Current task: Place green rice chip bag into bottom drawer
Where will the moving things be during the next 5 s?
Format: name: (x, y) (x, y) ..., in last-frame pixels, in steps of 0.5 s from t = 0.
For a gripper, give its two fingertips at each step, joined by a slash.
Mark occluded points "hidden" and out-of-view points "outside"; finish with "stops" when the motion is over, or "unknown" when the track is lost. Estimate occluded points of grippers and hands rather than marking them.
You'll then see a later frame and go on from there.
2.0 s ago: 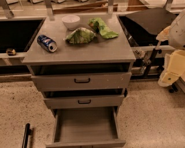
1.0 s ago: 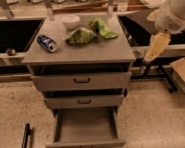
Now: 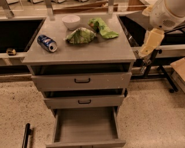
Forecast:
robot gripper with yellow fingers: (140, 55)/(143, 13) (124, 53)/(129, 14) (107, 50)/(116, 15) (94, 48)/(106, 16) (93, 46)/(106, 17) (94, 45)/(107, 16) (94, 45)/(107, 16) (95, 45)/(108, 17) (99, 43)/(111, 18) (101, 38)/(111, 20) (100, 33)/(105, 23)

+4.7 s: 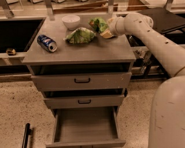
green rice chip bag: (102, 27) (101, 26) (97, 22) (94, 11) (90, 8) (88, 17) (86, 20) (81, 24) (71, 34) (72, 47) (79, 57)
robot gripper with yellow fingers: (101, 34)/(108, 21) (100, 32)/(103, 23) (98, 22)/(101, 16) (97, 7)/(100, 4) (93, 1)/(96, 0) (92, 12)/(94, 7) (90, 17)/(93, 10) (87, 21)/(89, 13) (80, 30)/(81, 22) (81, 42)/(80, 34) (85, 54)/(84, 46)

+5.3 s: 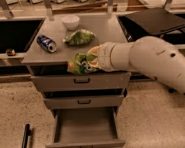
green rice chip bag: (84, 64) (87, 65) (88, 80) (90, 103) (91, 111) (92, 111) (97, 113) (97, 114) (97, 114) (94, 109) (91, 110)
robot gripper with yellow fingers: (88, 62)/(88, 53) (89, 63)/(89, 55) (90, 77)/(91, 70) (91, 98)/(93, 92) (91, 106)/(93, 99) (93, 107)/(94, 101) (99, 111)/(100, 106) (99, 112)/(100, 107) (98, 112)/(99, 107) (97, 109)/(98, 104) (94, 111)/(95, 107)

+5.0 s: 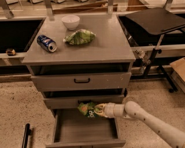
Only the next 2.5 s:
green rice chip bag: (91, 110) (90, 120) (88, 124) (92, 126) (96, 127) (98, 128)
robot gripper with yellow fingers: (94, 111)/(95, 107) (92, 119)/(93, 114) (91, 124)/(91, 120) (91, 128)/(93, 116) (91, 133)/(94, 113) (91, 136)/(95, 111)

